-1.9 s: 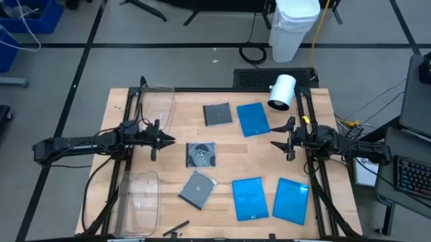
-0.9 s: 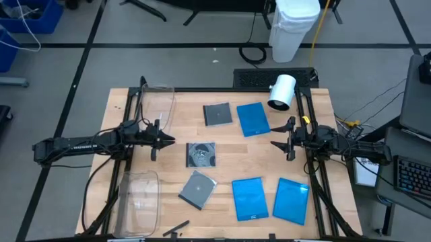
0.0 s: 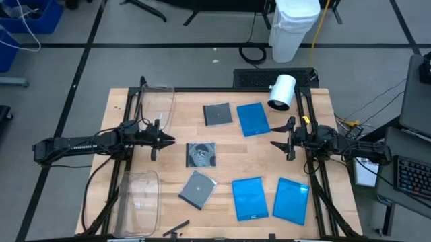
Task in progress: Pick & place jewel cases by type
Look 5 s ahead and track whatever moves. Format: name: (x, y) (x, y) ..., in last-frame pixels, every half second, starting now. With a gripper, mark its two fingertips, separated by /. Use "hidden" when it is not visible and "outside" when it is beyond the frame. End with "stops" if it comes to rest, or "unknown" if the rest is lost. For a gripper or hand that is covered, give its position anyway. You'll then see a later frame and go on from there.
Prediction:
robot's left gripper: (176, 140)/(176, 143) (176, 140)/(176, 143) (176, 132)/(176, 135) (176, 129)/(176, 132) (199, 154)/(198, 158) (224, 188)/(223, 191) (229, 199)/(227, 202) (230, 196)/(229, 200) (232, 198)/(232, 202) (233, 195)/(233, 204) (234, 194)/(234, 202)
robot's right gripper: (270, 141)/(271, 130) (270, 141)/(271, 130) (270, 141)/(271, 130) (272, 139)/(273, 128) (274, 137)/(273, 128) (278, 149)/(273, 140) (279, 183)/(272, 172) (266, 196)/(262, 185) (265, 197)/(262, 187) (268, 194)/(265, 184) (260, 191)/(259, 181)

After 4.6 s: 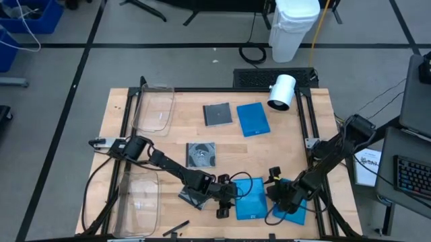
blue plastic disc case: (250, 198) (248, 198) (245, 197) (245, 197) (245, 196) (244, 191) (236, 183) (202, 145) (165, 107) (150, 115) (149, 119)
robot's left gripper: (233, 195)/(233, 204) (234, 194)/(234, 202) (234, 194)/(234, 202) (234, 195)/(233, 202) (231, 189)/(229, 198) (234, 188)/(232, 197) (234, 179)/(234, 183) (194, 140)/(195, 143) (158, 102)/(160, 104) (158, 111)/(160, 112) (150, 115)/(154, 116)
robot's right gripper: (266, 194)/(264, 184) (259, 190)/(258, 180) (252, 191)/(252, 180) (254, 194)/(253, 192) (257, 194)/(257, 193) (249, 183)/(249, 182) (238, 180)/(238, 177) (250, 179)/(249, 172) (254, 180)/(252, 173) stops

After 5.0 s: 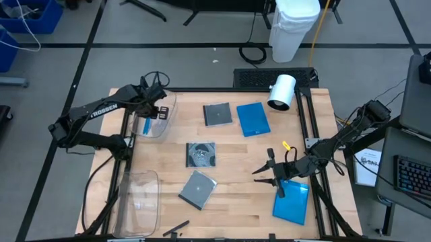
blue plastic disc case: (148, 119) (155, 118) stops
blue plastic disc case: (253, 120) (253, 120) (253, 120) (253, 120) (253, 120) (250, 131) (248, 151) stops
robot's left gripper: (150, 115)/(153, 116) (146, 114)/(156, 115) (165, 104)/(176, 109) (206, 121)/(211, 134) (209, 115)/(216, 127) (207, 115)/(215, 127) (205, 123)/(211, 136) (222, 140)/(223, 155) (228, 147)/(229, 160) (231, 146)/(233, 158) (232, 149)/(234, 161)
robot's right gripper: (254, 180)/(253, 173) (254, 180)/(253, 173) (254, 180)/(253, 173) (254, 144)/(256, 139) (259, 121)/(260, 120) (256, 134)/(256, 134) (255, 166)/(255, 166) (253, 188)/(253, 188) (266, 162)/(266, 162) (268, 154)/(268, 153) (263, 155)/(263, 154)

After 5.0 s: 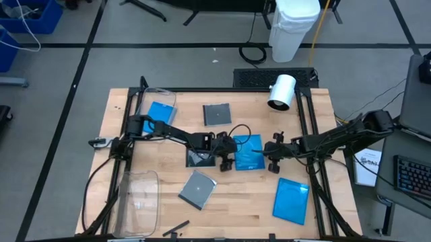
robot's right gripper: (263, 155)/(263, 154) (260, 159)/(260, 155) (259, 160)/(259, 157) (255, 162)/(255, 159) (253, 161)/(253, 158) (260, 160)/(260, 158) (269, 156)/(269, 154) (262, 159)/(262, 157) (254, 163)/(254, 161) (254, 168)/(253, 163) (249, 170)/(248, 159)

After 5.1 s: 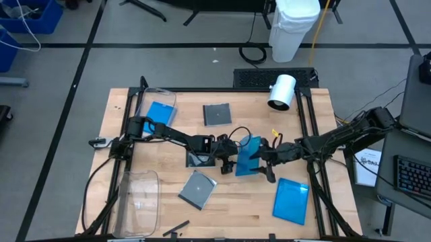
blue plastic disc case: (249, 156) (246, 151) (244, 160) (237, 172) (227, 187) (224, 203) stops
robot's left gripper: (232, 153)/(234, 165) (233, 152)/(235, 165) (235, 152)/(236, 164) (235, 152)/(237, 164) (235, 152)/(236, 164) (234, 152)/(235, 164) (225, 160)/(223, 173) (211, 183)/(210, 198) (209, 200)/(207, 215) (209, 205)/(207, 219) (209, 203)/(206, 215)
robot's right gripper: (249, 169)/(248, 158) (243, 159)/(243, 149) (238, 169)/(237, 159) (240, 173)/(237, 162) (240, 169)/(236, 159) (250, 194)/(246, 183) (246, 207)/(242, 197) (242, 210)/(237, 201) (240, 207)/(236, 198) stops

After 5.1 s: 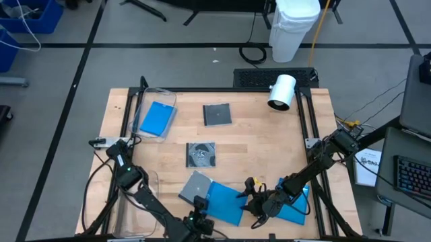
blue plastic disc case: (225, 204) (231, 199) (234, 188) (236, 178) (236, 178) (237, 177) (238, 175) (238, 173) (239, 174) (235, 171) (234, 176)
robot's left gripper: (209, 199)/(206, 211) (211, 190)/(210, 199) (220, 194)/(220, 194) (219, 192)/(219, 192) (210, 188)/(210, 188) (220, 184)/(220, 184) (222, 182)/(222, 182) (221, 182)/(221, 182) (221, 182)/(221, 182) (223, 179)/(223, 179) (223, 189)/(223, 192)
robot's right gripper: (240, 207)/(237, 197) (240, 207)/(237, 197) (239, 208)/(236, 198) (249, 188)/(248, 179) (253, 187)/(252, 177) (262, 182)/(261, 172) (256, 181)/(255, 171) (251, 182)/(251, 173) (246, 185)/(245, 176) (245, 184)/(245, 184) (245, 183)/(245, 183)

